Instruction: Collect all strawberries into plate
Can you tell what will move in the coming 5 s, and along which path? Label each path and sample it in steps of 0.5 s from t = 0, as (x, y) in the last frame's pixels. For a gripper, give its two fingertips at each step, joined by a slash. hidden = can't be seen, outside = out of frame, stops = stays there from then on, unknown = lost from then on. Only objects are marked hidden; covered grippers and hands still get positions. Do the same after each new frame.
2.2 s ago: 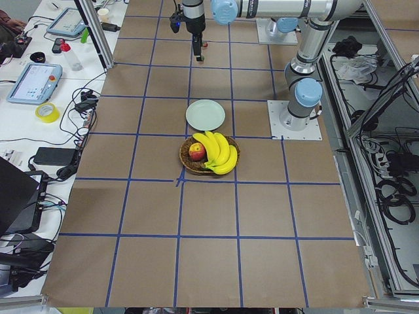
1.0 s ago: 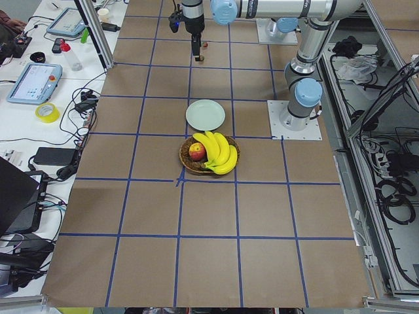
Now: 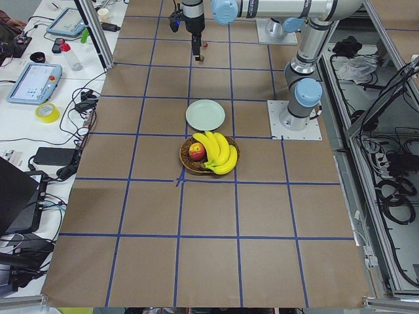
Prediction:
red strawberry: (201, 58) (201, 58) (201, 58) (201, 58) (201, 59) (202, 65) (202, 71) (204, 75) stops
robot's right gripper: (190, 24)/(192, 16) (192, 49)/(194, 40) (195, 59)/(197, 51) (198, 63)/(200, 54) (199, 62)/(200, 58) (197, 60)/(198, 57) (199, 71)/(200, 69) (200, 79)/(202, 76) (197, 76)/(201, 68) (193, 54)/(197, 46) (201, 44)/(202, 36)

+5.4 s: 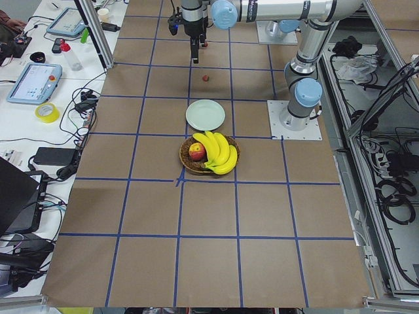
red strawberry: (205, 44) (203, 47) (201, 49) (199, 56) (199, 67) (199, 71) stops
robot's right gripper: (203, 47)/(204, 40) (204, 48)/(205, 44) (201, 49)/(202, 46) (197, 62)/(198, 60) (198, 72)/(200, 69) (198, 74)/(201, 69) (194, 64)/(197, 55) (191, 38)/(194, 29) (198, 29)/(199, 20) (201, 33)/(201, 25) (201, 32)/(201, 28)

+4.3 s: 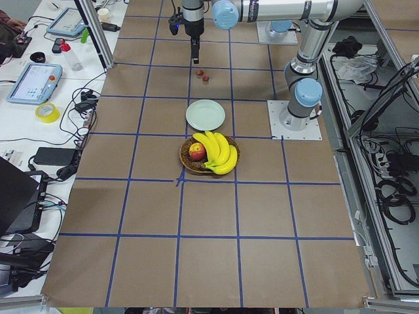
robot's right gripper: (200, 31)/(201, 23) (201, 33)/(201, 26) (200, 30)/(200, 27) (196, 27)/(197, 24) (194, 47)/(196, 44) (196, 66)/(198, 63) (197, 73)/(198, 70) (196, 74)/(200, 68) (196, 73)/(200, 66) (192, 58)/(196, 51) (189, 16)/(192, 8)

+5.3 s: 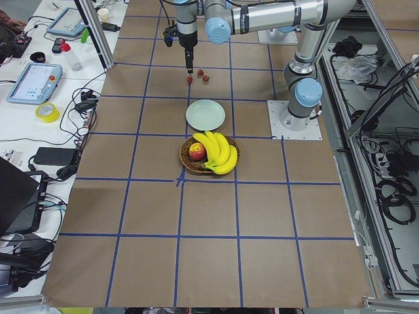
red strawberry: (190, 79) (190, 79) (190, 79) (190, 79) (190, 79) (190, 79) (189, 79) (187, 78) (184, 77) (189, 89) (195, 103)
robot's left gripper: (190, 73)/(190, 60) (180, 74)/(181, 62) (181, 75)/(180, 63) (182, 78)/(182, 65) (185, 84)/(185, 71) (188, 87)/(187, 75) (189, 86)/(188, 77) (189, 83)/(188, 77) (183, 79)/(183, 74) (186, 93)/(186, 88) (199, 113)/(198, 108)

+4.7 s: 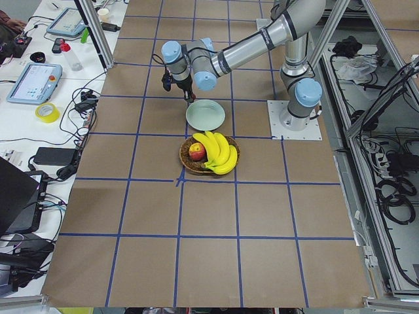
red strawberry: hidden hidden hidden hidden hidden hidden (206, 78) (206, 78) (206, 78) (203, 80) (198, 84)
red strawberry: (192, 97) (197, 108) (201, 118) (204, 126) stops
robot's left gripper: (191, 102)/(191, 96) (202, 119)/(201, 113) (206, 121)/(204, 114) (199, 117)/(194, 103) (195, 90)/(192, 76) (197, 79)/(196, 65) (199, 81)/(201, 68) (202, 83)/(204, 70) (203, 84)/(206, 73) (205, 83)/(207, 76) (203, 80)/(204, 75)

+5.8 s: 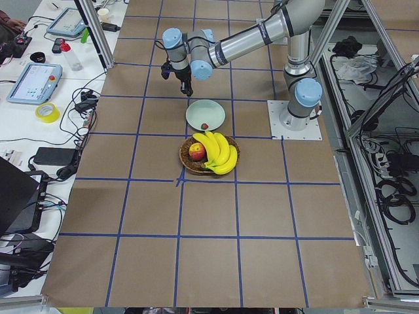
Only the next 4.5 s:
red strawberry: (189, 92) (197, 98) (206, 105) (215, 112) stops
red strawberry: hidden hidden hidden hidden hidden (200, 73) (200, 73) (199, 70) (193, 72) (187, 77)
robot's left gripper: (189, 96)/(190, 92) (196, 111)/(196, 106) (196, 112)/(196, 100) (190, 95)/(190, 81) (190, 73)/(193, 60) (195, 72)/(199, 60) (199, 78)/(202, 66) (200, 75)/(201, 70) (193, 71)/(194, 67) (188, 90)/(189, 86)

